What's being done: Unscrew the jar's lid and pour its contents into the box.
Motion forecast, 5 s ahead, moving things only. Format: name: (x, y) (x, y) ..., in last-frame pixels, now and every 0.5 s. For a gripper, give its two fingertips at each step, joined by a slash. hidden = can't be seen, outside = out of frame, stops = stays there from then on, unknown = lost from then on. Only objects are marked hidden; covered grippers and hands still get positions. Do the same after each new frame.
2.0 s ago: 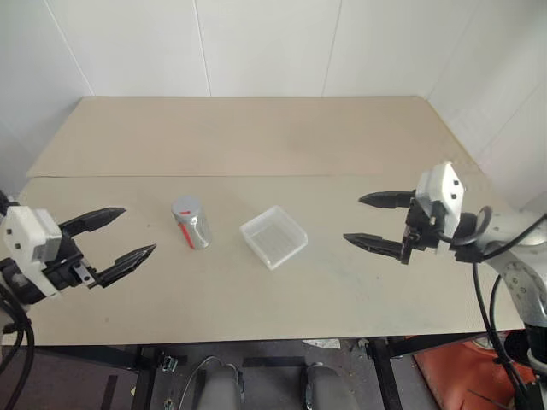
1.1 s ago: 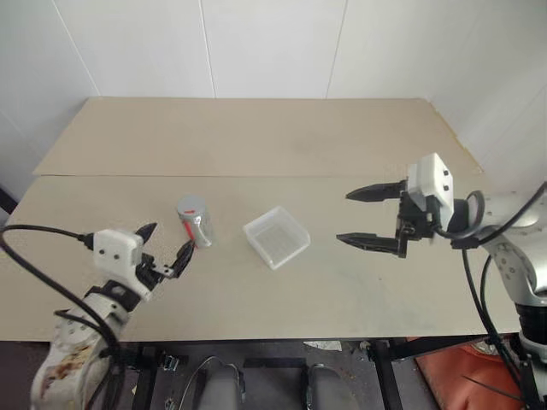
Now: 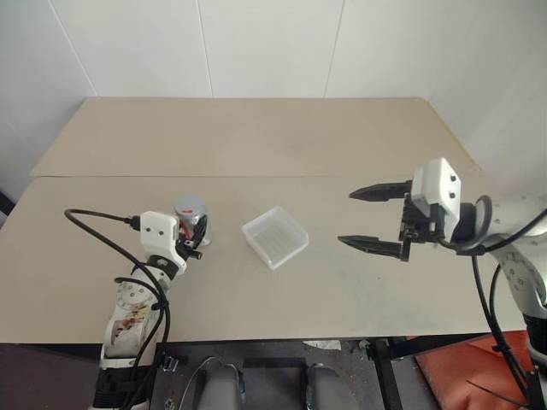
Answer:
silver jar: (196, 224) (196, 190) (255, 202) (258, 202) (262, 216) (260, 229) (245, 214) (250, 212) (240, 212) (233, 213) (248, 206)
grey lid with red mark: (190, 206) (185, 167) (249, 174) (255, 176) (261, 191) (258, 202) (244, 190) (247, 187) (237, 188) (229, 188) (244, 180)
left gripper: (177, 217)/(207, 214) (189, 174)/(210, 190) (254, 182)/(265, 202) (257, 182)/(269, 205) (262, 195)/(272, 222) (261, 202)/(267, 234) (249, 191)/(256, 216) (252, 190)/(259, 214) (242, 191)/(251, 215) (234, 191)/(244, 217) (248, 185)/(257, 209)
right gripper: (349, 196)/(338, 237) (311, 161)/(297, 204) (256, 144)/(234, 181) (243, 158)/(227, 185) (241, 174)/(237, 205) (237, 183)/(255, 228) (267, 155)/(252, 197) (238, 155)/(216, 192) (252, 160)/(231, 194) (282, 154)/(262, 186) (246, 151)/(227, 192)

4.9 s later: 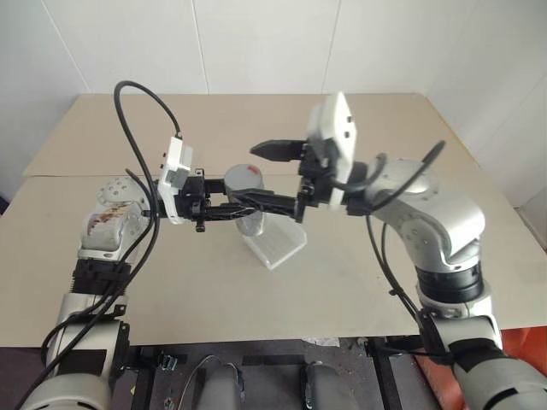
left gripper: (248, 185)/(256, 209) (250, 184)/(259, 208) (248, 184)/(257, 209) (246, 186)/(255, 210) (245, 188)/(254, 212) (246, 188)/(255, 213) (245, 189)/(254, 213) (244, 189)/(252, 214) (244, 191)/(251, 216) (244, 192)/(252, 219) (244, 194)/(253, 221)
right gripper: (250, 151)/(231, 193) (234, 152)/(212, 188) (249, 154)/(228, 192) (265, 154)/(245, 193) (253, 165)/(237, 207) (238, 159)/(218, 199) (241, 157)/(222, 199) (251, 160)/(233, 202) (240, 160)/(222, 202) (233, 165)/(217, 203) (237, 162)/(225, 191)

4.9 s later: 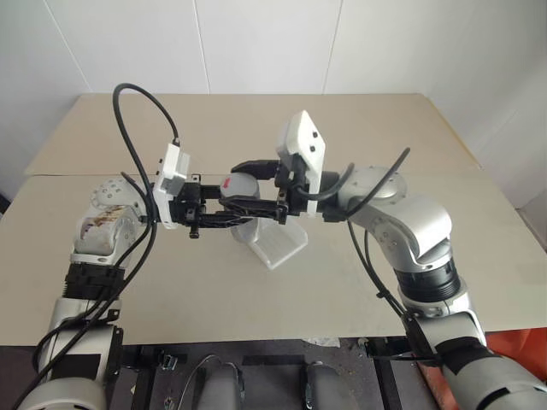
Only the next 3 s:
silver jar: (243, 214) (244, 221) (231, 197) (254, 165) (251, 154) (241, 150) (227, 157)
grey lid with red mark: (239, 189) (271, 143) (350, 235) (351, 246) stops
left gripper: (244, 192)/(253, 219) (245, 203)/(254, 229) (232, 182)/(244, 202) (258, 171)/(269, 163) (254, 163)/(261, 147) (242, 156)/(246, 138) (219, 149)/(238, 167)
right gripper: (231, 171)/(219, 201) (264, 126)/(248, 152) (352, 220)/(332, 231) (337, 214)/(320, 236) (332, 207)/(315, 232) (329, 200)/(312, 226) (330, 198)/(311, 225)

